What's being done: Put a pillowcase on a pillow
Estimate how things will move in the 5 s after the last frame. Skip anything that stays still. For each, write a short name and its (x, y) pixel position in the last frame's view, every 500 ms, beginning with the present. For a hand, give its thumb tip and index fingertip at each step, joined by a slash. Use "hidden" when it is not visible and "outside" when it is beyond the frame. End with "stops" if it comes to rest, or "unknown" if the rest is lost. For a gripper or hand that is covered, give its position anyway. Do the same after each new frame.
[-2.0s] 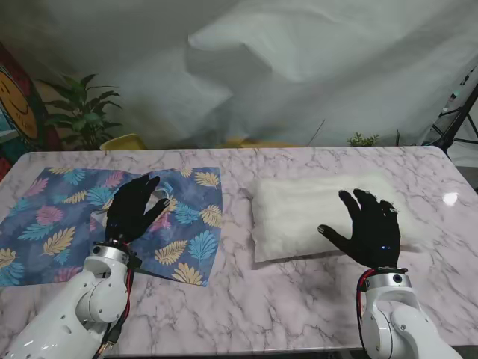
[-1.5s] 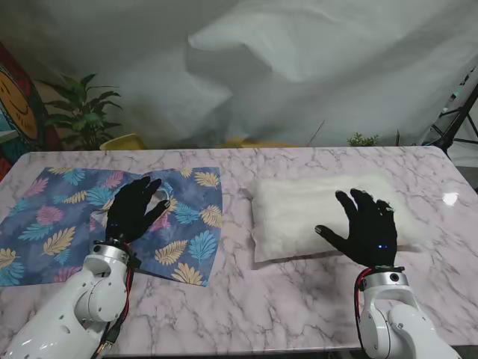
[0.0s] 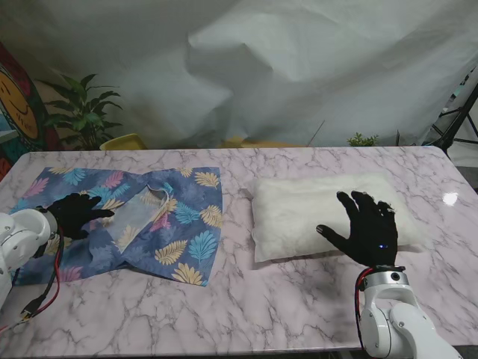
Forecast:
blue leaf-patterned pillowcase: (116, 224) (116, 224) (116, 224) (116, 223) (124, 222) (131, 222) (145, 222) (154, 225) stops
left robot hand: (113, 213)/(100, 198) (109, 217)/(100, 197) (103, 216)/(100, 195) (100, 207)/(103, 197) (109, 191)/(113, 183) (119, 176)/(123, 169) (144, 173)/(147, 165) (160, 175)/(163, 168) (162, 178)/(166, 171) (161, 181)/(165, 174) (161, 183)/(164, 176)
right robot hand: (317, 228)/(339, 194) (317, 228)/(338, 194) (315, 228)/(336, 194) (316, 227)/(337, 194) (315, 228)/(335, 195) (314, 228)/(333, 196) (313, 229)/(332, 197) (327, 239)/(338, 197) (340, 242)/(343, 196) (336, 241)/(337, 197) (336, 241)/(330, 197)

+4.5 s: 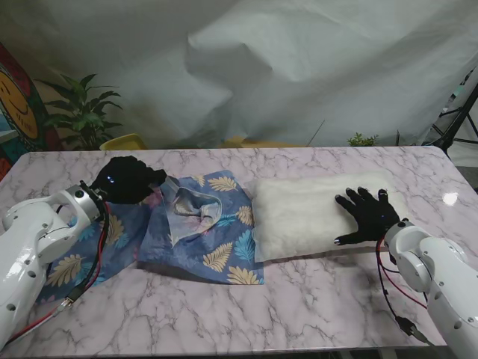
blue leaf-patterned pillowcase: (155, 227) (155, 227) (154, 224) (153, 224) (155, 226) (158, 227) (161, 229) (163, 230) stops
white pillow: (332, 215) (335, 215) (336, 219) (336, 227) (316, 226) (288, 231) (269, 224) (253, 213) (246, 217) (244, 232) (237, 223)
left robot hand: (161, 182)/(165, 174) (160, 183)/(164, 176) (153, 171)/(155, 164) (154, 168)/(156, 160) (164, 177)/(168, 170) (173, 179)/(178, 172) (180, 187)/(184, 180) (186, 196)/(190, 189) (185, 193)/(189, 186) (184, 188)/(187, 180) (196, 198)/(200, 191)
right robot hand: (335, 242)/(337, 197) (336, 241)/(330, 198) (346, 236)/(339, 206) (347, 237)/(342, 215) (324, 229)/(317, 209) (303, 235)/(294, 217) (286, 225)/(276, 208) (267, 211)/(259, 194) (258, 215)/(248, 198) (258, 231)/(244, 216) (245, 219)/(233, 205)

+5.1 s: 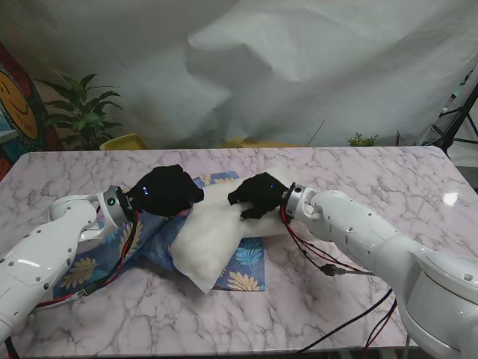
white pillow: (235, 221) (240, 209) (231, 209) (232, 214) (233, 216) (233, 216) (237, 213) (240, 207) stops
left robot hand: (199, 200)/(202, 194) (202, 207)/(207, 200) (210, 214)/(219, 202) (199, 202)/(195, 187) (192, 204)/(188, 189) (176, 219)/(184, 203) (186, 225)/(190, 210) (196, 222)/(199, 206) (206, 219)/(206, 204) (213, 214)/(211, 201) (216, 217)/(213, 202)
right robot hand: (242, 216)/(230, 201) (239, 203)/(230, 187) (227, 202)/(223, 185) (229, 209)/(225, 193) (230, 211)/(226, 195) (231, 209)/(228, 194) (231, 203)/(231, 188) (229, 199)/(230, 185) (229, 198)/(233, 185) (227, 203)/(232, 189) (226, 201)/(232, 188)

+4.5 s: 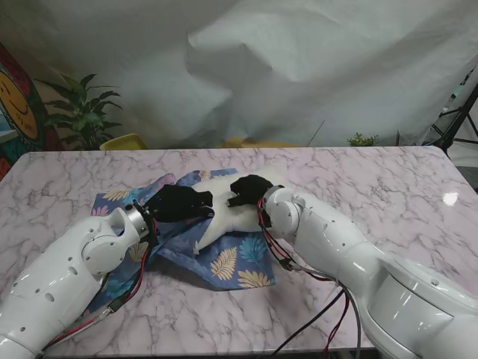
blue leaf-patterned pillowcase: (173, 235) (170, 233) (168, 231) (161, 232) (160, 233) (160, 234) (161, 234) (158, 233) (157, 232) stops
white pillow: (243, 207) (243, 206) (243, 204) (239, 210) (238, 214) (238, 213) (238, 215) (235, 215) stops
left robot hand: (213, 214)/(211, 201) (216, 217)/(213, 202) (219, 220)/(215, 203) (215, 212)/(210, 195) (217, 214)/(212, 199) (209, 226)/(203, 211) (165, 223)/(153, 215) (177, 232)/(163, 221) (168, 236)/(160, 223) (171, 239)/(163, 222) (173, 241)/(165, 220)
right robot hand: (227, 203)/(232, 189) (226, 201)/(232, 188) (225, 198)/(232, 187) (220, 205)/(227, 192) (218, 209)/(225, 197) (218, 208)/(225, 196) (217, 210)/(225, 199) (211, 212)/(218, 200) (210, 212)/(216, 200) stops

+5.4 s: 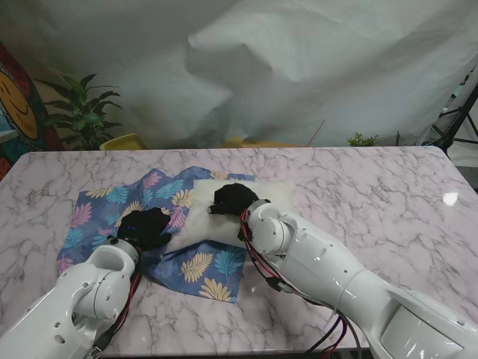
blue leaf-patterned pillowcase: (154, 232) (155, 232) (154, 233) (154, 234) (155, 234) (158, 235) (160, 235) (164, 236) (167, 236) (171, 236) (173, 235)
white pillow: (233, 214) (235, 212) (234, 214) (233, 215) (235, 218) (239, 221) (243, 225) (244, 237) (242, 255) (240, 262) (237, 263)
left robot hand: (171, 237)/(169, 218) (180, 233)/(178, 214) (181, 228)/(178, 209) (182, 223)/(179, 205) (188, 219)/(186, 203) (198, 214)/(197, 201) (207, 210)/(208, 199) (226, 204)/(230, 194) (253, 196)/(260, 187) (252, 199)/(259, 187) (237, 210)/(239, 192)
right robot hand: (209, 209)/(214, 198) (206, 201)/(215, 192) (202, 201)/(209, 199) (198, 200)/(202, 206) (210, 206)/(209, 211) (233, 217)/(225, 216) (256, 228)/(240, 221) (253, 241)/(237, 231) (234, 255)/(223, 245) (239, 265)/(226, 250) (257, 272)/(240, 251)

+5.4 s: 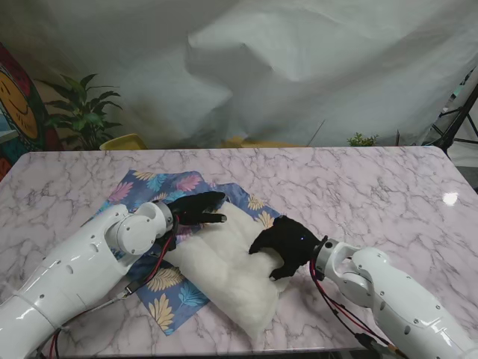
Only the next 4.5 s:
blue leaf-patterned pillowcase: (176, 235) (197, 225) (222, 213) (246, 200) (257, 195) (258, 194) (257, 193) (258, 191) (260, 192) (267, 198)
white pillow: (235, 264) (244, 274) (248, 262) (255, 248) (260, 244) (258, 242) (258, 239) (260, 232) (266, 229) (275, 235)
left robot hand: (226, 218)/(225, 196) (250, 212)/(259, 192) (248, 201)/(256, 180) (213, 211)/(214, 189) (201, 222)/(199, 199) (208, 219)/(205, 195) (207, 222)/(205, 199) (207, 222)/(205, 200) (207, 219)/(206, 198) (205, 212)/(203, 190)
right robot hand: (271, 277)/(250, 251) (263, 285)/(252, 261) (260, 275)/(256, 251) (261, 262)/(262, 238) (262, 262)/(264, 236) (261, 268)/(264, 236) (242, 285)/(240, 239) (246, 278)/(231, 234) (264, 262)/(244, 230) (273, 261)/(258, 232)

